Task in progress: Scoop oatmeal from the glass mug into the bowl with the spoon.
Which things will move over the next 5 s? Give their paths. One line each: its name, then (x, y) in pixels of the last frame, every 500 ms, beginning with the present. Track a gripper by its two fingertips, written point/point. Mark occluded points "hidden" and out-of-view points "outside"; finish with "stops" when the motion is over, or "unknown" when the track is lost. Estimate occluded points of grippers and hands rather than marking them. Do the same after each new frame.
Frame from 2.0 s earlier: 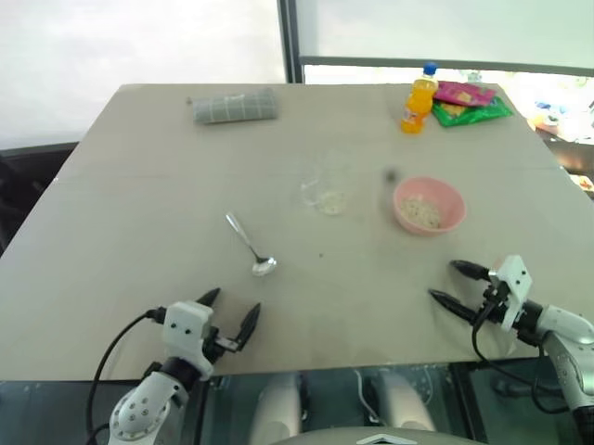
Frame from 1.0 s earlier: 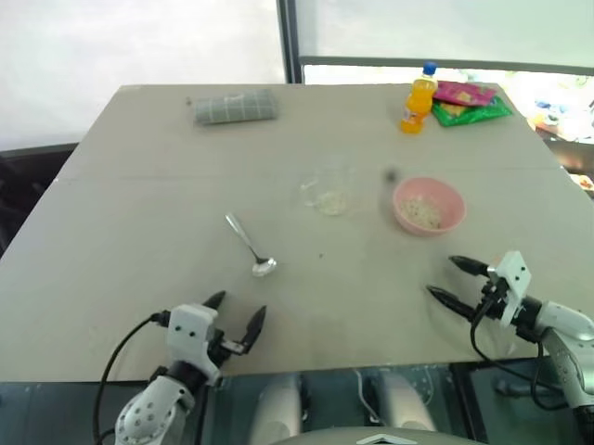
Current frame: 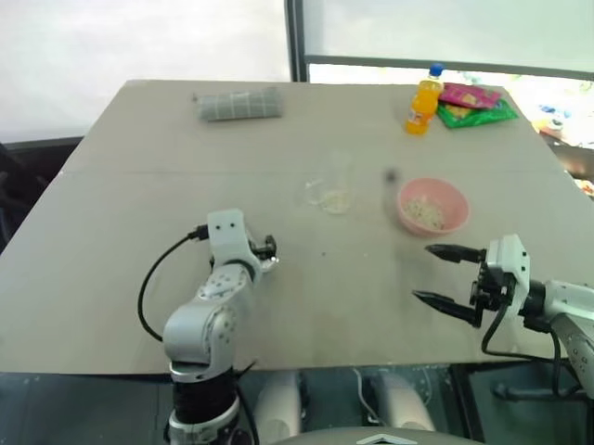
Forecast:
metal spoon: (252, 248) hidden (227, 261) (248, 266) (302, 259) (317, 266) (322, 263) (345, 250) (361, 232) (376, 205) (401, 171)
left gripper: (231, 240)/(270, 237) (227, 254)/(249, 252) (224, 262)/(230, 263) (240, 272)/(246, 273) (291, 266)/(296, 269) (309, 270)/(313, 273) (297, 261)/(307, 267) (250, 223)/(286, 241) (263, 189)/(298, 203) (275, 181)/(301, 191) (286, 176)/(303, 183)
right gripper: (412, 292)/(425, 248) (408, 287)/(421, 243) (396, 280)/(410, 238) (360, 261)/(375, 230) (314, 266)/(335, 248) (312, 240)/(329, 232) (327, 232)/(331, 229) (357, 219)/(361, 216) (375, 201)/(379, 199) (395, 174)/(399, 172) (425, 138)/(430, 136)

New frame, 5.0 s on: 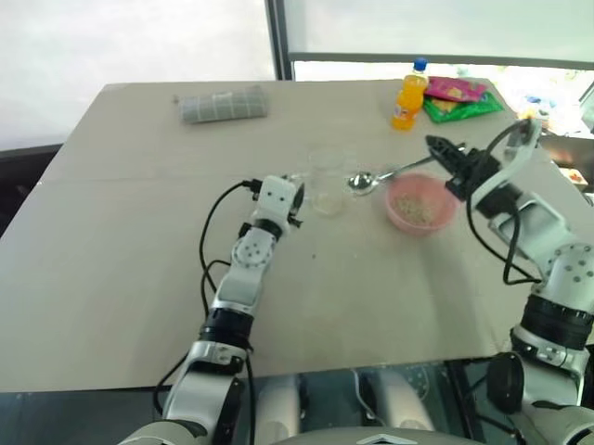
metal spoon: (401, 171) (404, 172) (401, 164) (381, 144) (365, 150) (351, 166) (350, 173) (361, 169) (373, 163) (399, 147) (394, 162)
clear glass mug: (327, 185) (327, 185) (325, 184) (324, 184) (325, 184) (329, 184) (331, 187) (334, 190) (338, 193) (348, 190) (348, 191)
left gripper: (286, 176)/(303, 183) (293, 167)/(302, 171) (296, 165)/(300, 167) (297, 166)/(301, 169) (299, 164)/(303, 168) (306, 161)/(310, 166) (311, 161)/(315, 166) (314, 162)/(318, 167) (316, 163)/(320, 168) (323, 162)/(328, 167) (324, 163)/(329, 168)
right gripper: (425, 138)/(430, 136) (428, 140)/(433, 138) (423, 131)/(427, 128) (399, 106)/(403, 103) (371, 116)/(377, 113) (343, 143)/(349, 138) (344, 152)/(348, 147) (367, 141)/(372, 136) (390, 129)/(394, 126) (423, 116)/(428, 113) (420, 141)/(424, 138)

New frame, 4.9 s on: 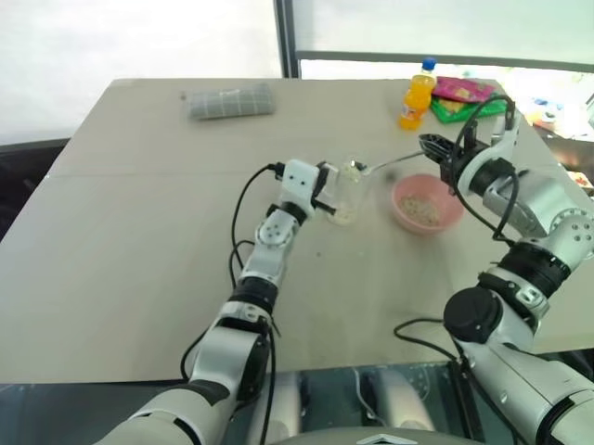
metal spoon: (394, 160) (398, 167) (402, 166) (438, 161) (456, 175) (452, 174) (420, 141) (387, 142) (358, 180) (348, 194) (348, 196)
left gripper: (324, 163)/(329, 168) (326, 165)/(331, 169) (327, 166)/(331, 170) (326, 167)/(331, 171) (321, 169)/(326, 174) (317, 171)/(322, 177) (314, 176)/(320, 180) (313, 178)/(318, 183) (313, 178)/(319, 183) (310, 175)/(321, 187) (305, 178)/(321, 189)
right gripper: (419, 138)/(422, 135) (428, 151)/(431, 146) (435, 152)/(438, 147) (472, 149)/(475, 144) (486, 155)/(488, 150) (471, 142)/(475, 139) (435, 103)/(440, 100) (393, 105)/(398, 102) (366, 125)/(381, 117) (362, 119)/(384, 109) (366, 123)/(388, 112)

